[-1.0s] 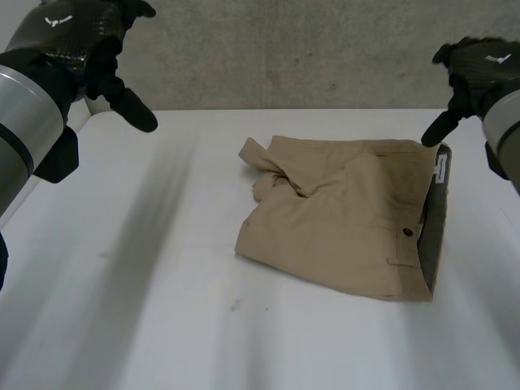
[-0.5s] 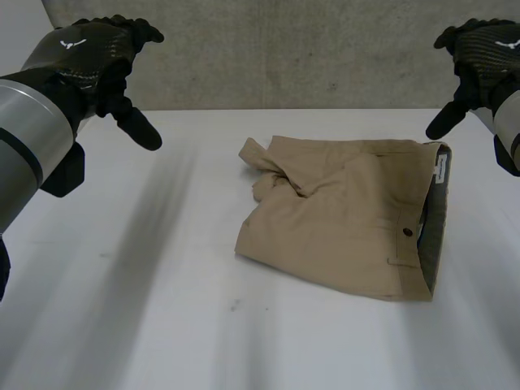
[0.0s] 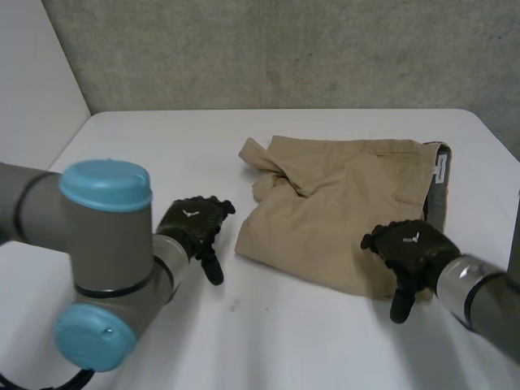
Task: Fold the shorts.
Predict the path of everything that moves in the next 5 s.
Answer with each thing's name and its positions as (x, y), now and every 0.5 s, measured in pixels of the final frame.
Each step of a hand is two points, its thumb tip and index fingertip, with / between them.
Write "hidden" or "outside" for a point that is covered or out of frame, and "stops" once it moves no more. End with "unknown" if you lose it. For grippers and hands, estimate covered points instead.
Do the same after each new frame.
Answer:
khaki shorts: (351, 213) (351, 213) (336, 180) (305, 152) (291, 178) (277, 195) (264, 212) (258, 217) (256, 214) (256, 210) (257, 206)
left black-gloved robot hand: (217, 280)/(232, 210) (245, 279)/(258, 223) (228, 182)/(236, 146) (192, 88)/(201, 42) (182, 117)/(193, 63) (172, 189)/(182, 125) (163, 261)/(171, 186) (163, 285)/(169, 219) (170, 276)/(174, 233) (172, 270)/(176, 236) (171, 266)/(176, 232)
right black-gloved robot hand: (397, 319)/(364, 245) (415, 303)/(394, 247) (440, 213)/(422, 166) (437, 100)/(423, 52) (379, 126)/(361, 83) (372, 194)/(348, 145) (365, 263)/(336, 208) (359, 287)/(329, 234) (353, 282)/(325, 238) (348, 262)/(326, 224) (344, 239)/(327, 203)

